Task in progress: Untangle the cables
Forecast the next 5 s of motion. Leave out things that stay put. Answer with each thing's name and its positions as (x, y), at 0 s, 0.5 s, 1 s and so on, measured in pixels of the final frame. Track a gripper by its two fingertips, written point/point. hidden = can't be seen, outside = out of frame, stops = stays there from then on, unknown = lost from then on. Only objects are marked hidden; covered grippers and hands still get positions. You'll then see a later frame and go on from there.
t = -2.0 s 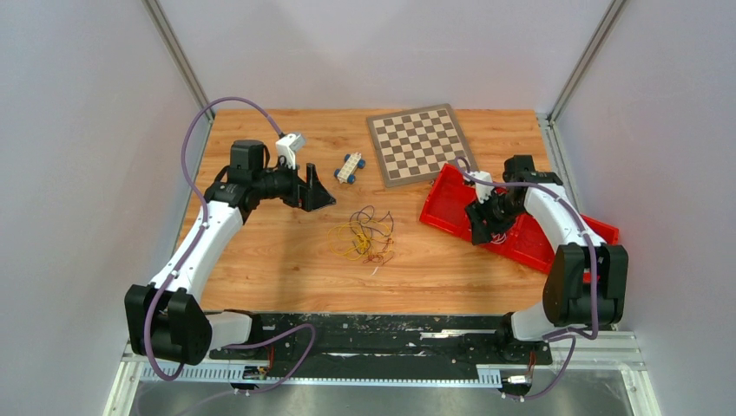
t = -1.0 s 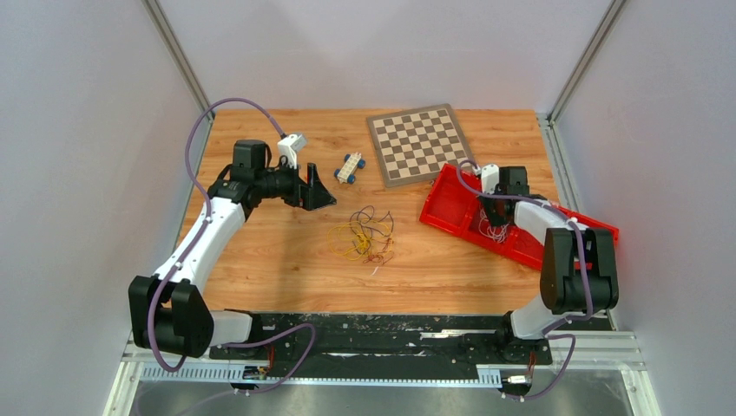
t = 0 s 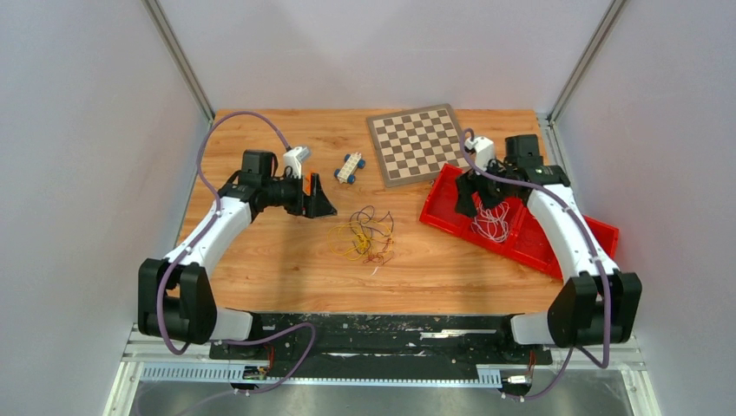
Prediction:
long yellow cable: (361, 240) (361, 240) (361, 240) (358, 239) (342, 220) (324, 181) (284, 105) (279, 77) (306, 184) (306, 227) (323, 238)
purple cable: (371, 229) (370, 229) (369, 229) (368, 228) (360, 218) (361, 218) (369, 227) (370, 232) (378, 250) (378, 252) (374, 257)
short yellow cable: (365, 242) (365, 242) (364, 242) (362, 241) (344, 219) (357, 212) (382, 241) (388, 245) (402, 252) (401, 252) (394, 256)
thin red cable: (378, 249) (378, 249) (378, 249) (378, 248) (349, 230) (349, 226) (377, 255) (394, 253) (409, 256) (406, 254) (397, 256)
robot's left gripper: (318, 207)/(336, 211) (334, 226)/(343, 225) (337, 231)/(344, 228) (344, 229)/(348, 227) (329, 185)/(329, 185) (300, 132)/(300, 132) (245, 37)/(245, 37) outside (240, 131)/(240, 131) (268, 195)/(283, 206) (329, 226)/(331, 249)
robot's right gripper: (455, 210)/(476, 196) (393, 236)/(405, 226) (375, 236)/(385, 228) (378, 232)/(384, 228) (380, 231)/(385, 228) (380, 232)/(380, 232) (378, 235)/(383, 231) (381, 237)/(388, 231) (388, 241)/(389, 241) (384, 242)/(385, 241) (378, 245)/(378, 244)

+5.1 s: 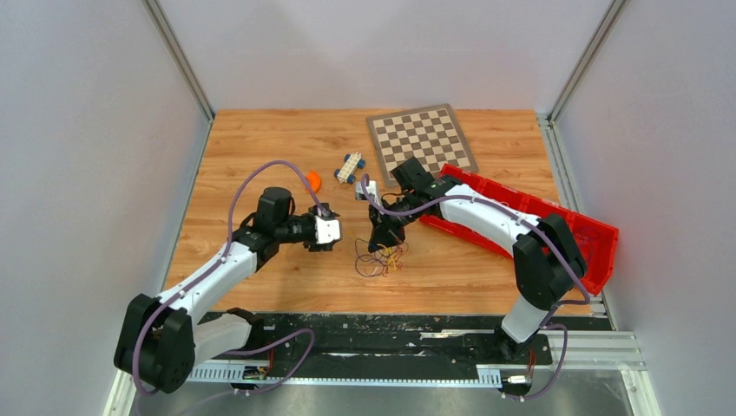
long yellow cable: (329, 239) (339, 240) (318, 236) (284, 234) (287, 247) (291, 252) (309, 224) (326, 189) (334, 179) (347, 176) (352, 176)
robot's left gripper: (340, 218)/(342, 239) (354, 227)/(354, 232) (324, 198)/(324, 198) (281, 181)/(281, 181) (265, 238)/(286, 251) (271, 251)/(293, 262) (294, 234)/(294, 234) (332, 185)/(332, 185) (341, 171)/(341, 171) (351, 178)/(351, 178) (342, 172)/(342, 172)
robot's right gripper: (370, 250)/(370, 249) (366, 247)/(366, 246) (385, 244)/(386, 242) (385, 245)/(391, 235) (379, 233)/(387, 218) (382, 233)/(390, 218) (378, 218)/(386, 195) (319, 218)/(326, 178) (316, 197)/(331, 163) (342, 190)/(362, 160) (360, 202)/(364, 191)

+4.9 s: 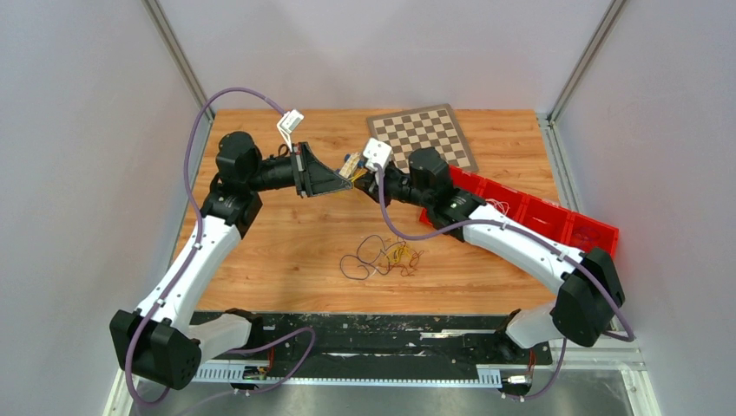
long yellow cable: (353, 177) (349, 174) (345, 173) (345, 174) (346, 177) (384, 176) (456, 191) (454, 200) (448, 209) (446, 214) (444, 215)
robot's left gripper: (351, 182)/(351, 182) (337, 167)/(337, 167) (342, 172)/(342, 172) (350, 175)/(350, 175) (352, 168)/(352, 168) (347, 167)/(350, 164) (316, 165)/(332, 163) (314, 169)/(331, 165) (311, 170)/(329, 165) (310, 185)/(329, 187) (313, 201)/(330, 205)
robot's right gripper: (353, 184)/(355, 181) (361, 219)/(372, 184) (345, 195)/(359, 154) (329, 194)/(344, 155) (341, 184)/(344, 176) (361, 176)/(362, 175) (449, 172)/(450, 171) (457, 184)/(459, 184) (443, 173)/(463, 175) (426, 197)/(449, 182) (430, 231)/(440, 213)

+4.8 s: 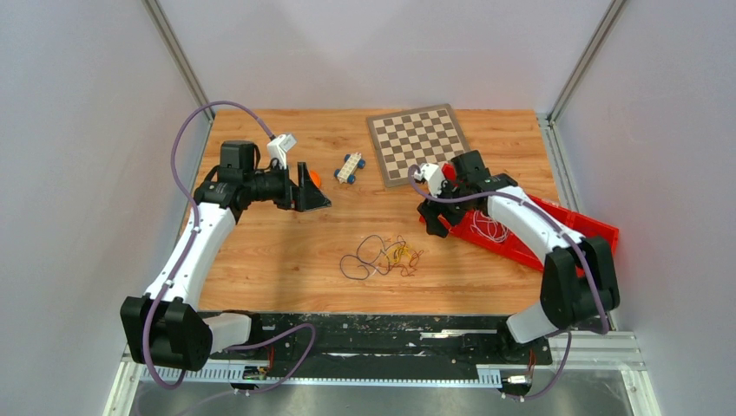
robot's right gripper: (428, 232)/(441, 213) (434, 226)/(441, 209) (440, 220)/(442, 217) (445, 216)/(445, 215) (449, 204)/(457, 192) (428, 233)/(428, 216) (431, 249)/(430, 236) (425, 245)/(427, 233) (418, 234)/(419, 233) (432, 207)/(433, 206) (443, 200)/(444, 200)

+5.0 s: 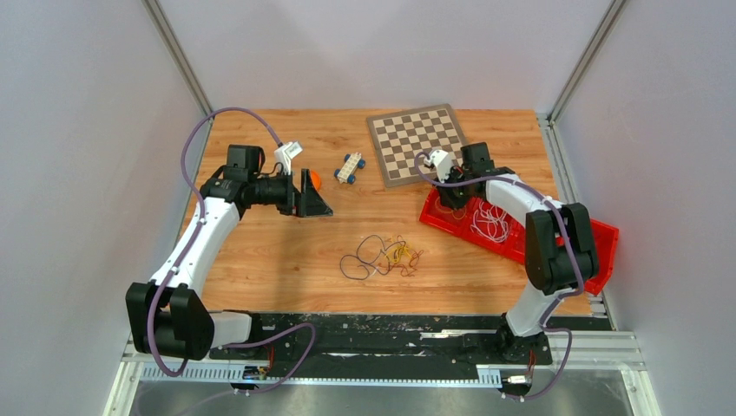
purple cable: (367, 257) (367, 257) (367, 257) (362, 260) (325, 184) (301, 140) (218, 80) (285, 132) (341, 187) (402, 178) (494, 147)
short yellow cable: (401, 253) (401, 253) (401, 253) (400, 255) (392, 248) (395, 247) (386, 256) stops
robot's left gripper: (316, 209)/(332, 211) (322, 221)/(337, 228) (369, 247)/(375, 254) (372, 260)/(372, 260) (310, 142)/(310, 142) (258, 68)/(258, 68) outside (244, 66)/(244, 66) (342, 150)/(342, 150) (354, 149)/(355, 154) (351, 149)/(359, 168)
robot's right gripper: (442, 204)/(444, 201) (432, 214)/(446, 194) (403, 247)/(413, 233) (403, 253)/(410, 246) (398, 252)/(404, 245) (397, 253)/(404, 245) (398, 254)/(405, 245) (391, 232)/(401, 208) (351, 177)/(357, 141) (376, 155)/(376, 154) (507, 125)/(509, 124)

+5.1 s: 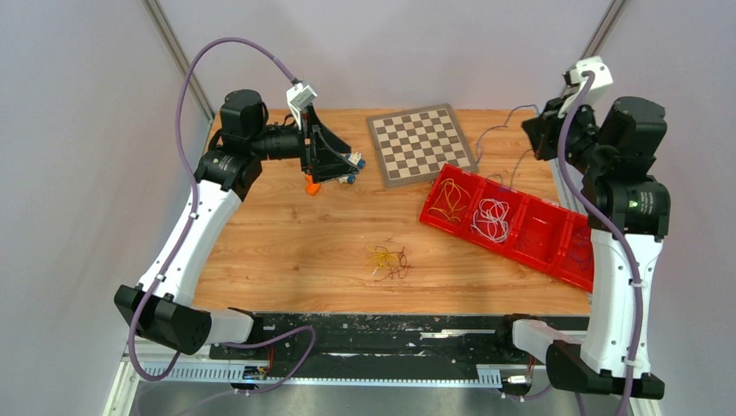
purple cable: (506, 147) (617, 183) (651, 191) (619, 199) (599, 224) (586, 238) stops
robot's left gripper: (352, 149)/(359, 168) (356, 149)/(364, 164) (360, 150)/(368, 162) (360, 154)/(367, 165) (359, 158)/(367, 168) (359, 161)/(367, 171) (350, 163)/(360, 172) (344, 229)/(353, 230) (359, 257)/(365, 255) (368, 267)/(373, 264) (358, 257)/(358, 257)
robot's right gripper: (524, 123)/(525, 123) (630, 170)/(631, 170) (668, 169)/(670, 170) (646, 183)/(647, 183) (610, 227)/(611, 227) (592, 234)/(594, 234) (584, 236)/(612, 233) (461, 220)/(477, 207) (404, 257)/(414, 247) (394, 255)/(398, 251) (407, 254)/(407, 254)

